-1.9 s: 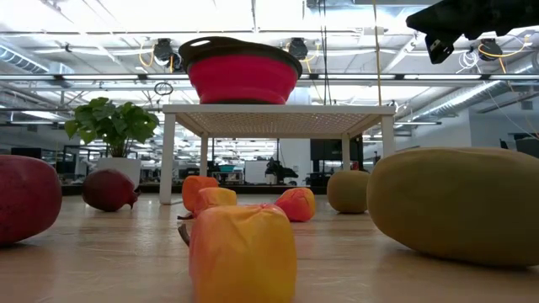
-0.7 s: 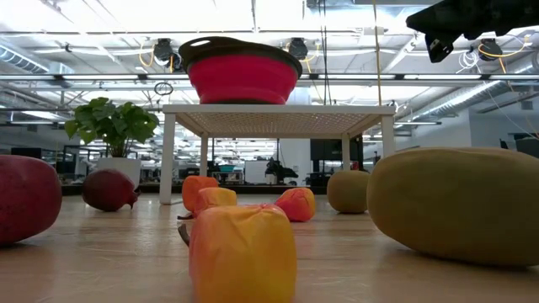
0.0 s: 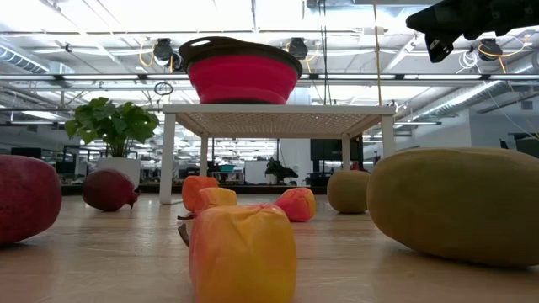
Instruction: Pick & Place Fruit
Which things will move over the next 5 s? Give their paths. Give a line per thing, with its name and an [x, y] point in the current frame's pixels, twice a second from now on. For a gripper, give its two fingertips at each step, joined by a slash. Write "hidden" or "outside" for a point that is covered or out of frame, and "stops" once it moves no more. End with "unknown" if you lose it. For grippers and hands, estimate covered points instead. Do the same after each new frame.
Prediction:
red-yellow mango: hidden hidden hidden hidden hidden [226, 3] [231, 36] [232, 49] hidden hidden hidden
robot's left gripper: outside outside outside outside outside [229, 15]/outside [233, 59]/[245, 43] [222, 69]/[234, 54] [225, 72]/[236, 57] [230, 78]/[241, 64] [229, 79]/[241, 63]

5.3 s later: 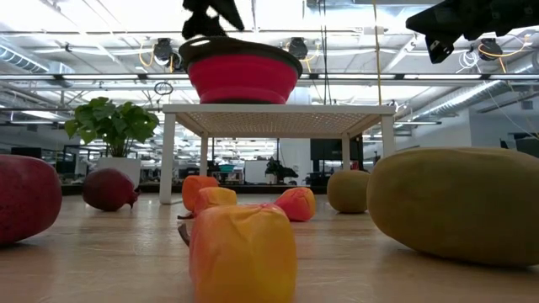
robot's left gripper: [235, 43]/[244, 27] outside outside outside outside outside [128, 16]/[128, 15] [118, 26]/[118, 26] [117, 29]/[117, 29] [117, 32]/[116, 31] [113, 34]/[111, 31]
robot's right gripper: [407, 26]/[407, 26] [408, 25]/[408, 25] [410, 23]/[410, 23] [417, 18]/[417, 18] outside outside outside [366, 36]/[366, 36] [360, 49]/[360, 49] [371, 89]/[360, 89] [374, 142]/[353, 135]

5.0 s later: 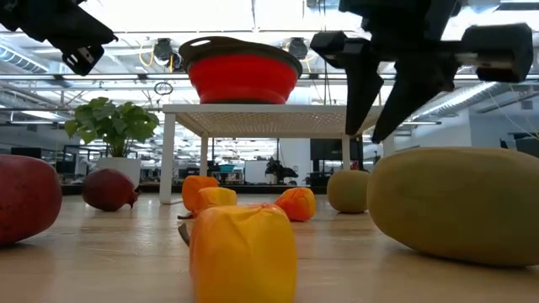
robot's left gripper: [113, 34]/[111, 31] [106, 32]/[104, 30] [105, 31]/[104, 30] [105, 31]/[104, 30] [106, 32]/[103, 29] [107, 33]/[105, 30] [109, 33]/[106, 31] [98, 38]/[95, 36] [93, 43]/[90, 40] stops
robot's right gripper: [374, 142]/[353, 135] [367, 141]/[347, 133] [367, 140]/[347, 132] [367, 140]/[347, 132] [370, 141]/[343, 130] [370, 141]/[334, 126] [354, 132]/[322, 118] [354, 132]/[322, 118] [375, 145]/[335, 127] [372, 145]/[331, 125] [364, 155]/[324, 135]

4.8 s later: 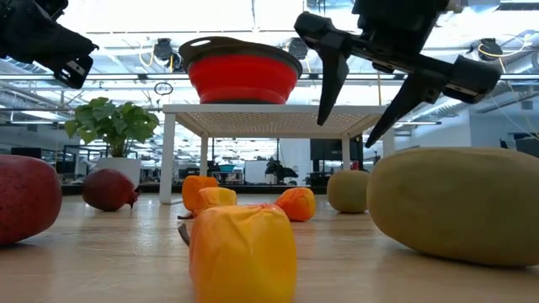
brown kiwi: [349, 192] [343, 191] [342, 191] [344, 191] [347, 191] [349, 191] [349, 190] [340, 180] [315, 127] [270, 29] hidden
robot's right gripper: [365, 143]/[326, 124] [358, 169]/[321, 150] [363, 174]/[324, 155] [364, 177]/[324, 160] [372, 190]/[334, 173] [365, 187]/[336, 175] [362, 186]/[339, 176] [351, 181]/[327, 168] [312, 105]/[299, 99] outside outside

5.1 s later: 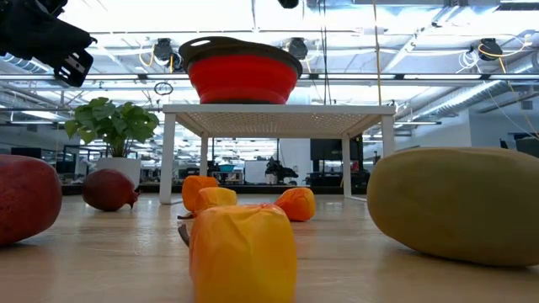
robot's right gripper: outside outside outside outside outside [261, 23]/[268, 24] [260, 32]/[267, 34] [253, 38]/[260, 41] [255, 47]/[261, 50] stops

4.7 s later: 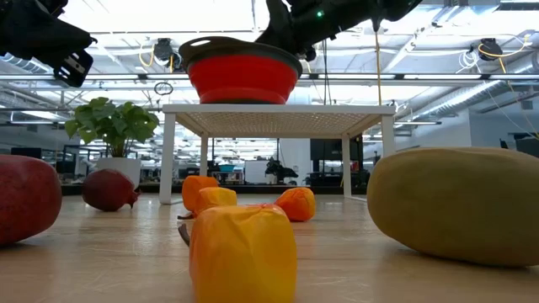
robot's right gripper: [254, 48]/[261, 52] [254, 48]/[260, 53] [252, 49]/[263, 57] [251, 15]/[257, 23] outside outside outside outside outside [478, 33]/[471, 42] outside/[444, 73]

